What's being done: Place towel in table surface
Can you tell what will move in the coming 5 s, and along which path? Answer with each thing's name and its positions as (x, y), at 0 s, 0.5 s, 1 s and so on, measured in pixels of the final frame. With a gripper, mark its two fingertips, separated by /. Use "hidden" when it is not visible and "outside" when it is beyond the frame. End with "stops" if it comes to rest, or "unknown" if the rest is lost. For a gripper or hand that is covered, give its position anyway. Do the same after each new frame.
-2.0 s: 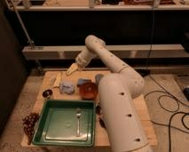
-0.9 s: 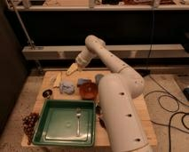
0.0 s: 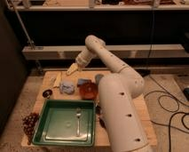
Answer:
robot's right gripper: (78, 71)/(68, 76) (76, 70)/(66, 77) (67, 75)/(57, 87) (66, 75)/(56, 87) (66, 76)/(56, 88) (66, 77)/(57, 88) (67, 78)/(57, 90) (66, 81)/(57, 92) (66, 82)/(57, 94) (66, 83)/(57, 95) (63, 87)/(59, 93)

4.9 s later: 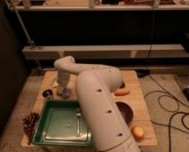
crumpled blue towel: (64, 91) (66, 83) (77, 71) (93, 69) (112, 74) (130, 85) (141, 98) (142, 100) (144, 98) (153, 97) (147, 102)
robot's right gripper: (64, 87)/(59, 94) (64, 83)/(64, 84) (75, 70)/(74, 70) (92, 68)/(91, 69) (110, 71)/(109, 71) (130, 80)/(129, 81) (140, 97)/(139, 97) (140, 97)/(139, 97) (143, 95)/(142, 95) (152, 94)/(151, 94) (147, 99)/(146, 99)

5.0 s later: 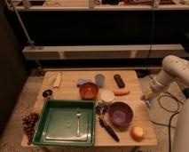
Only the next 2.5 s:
crumpled blue towel: (147, 102) (146, 109) (144, 113) (144, 115) (143, 116) (142, 117)
robot's right gripper: (147, 99)/(146, 99) (146, 106)/(145, 106) (143, 109)/(142, 109) (145, 112)/(138, 112) (147, 112)/(130, 111) (147, 111)/(130, 110)

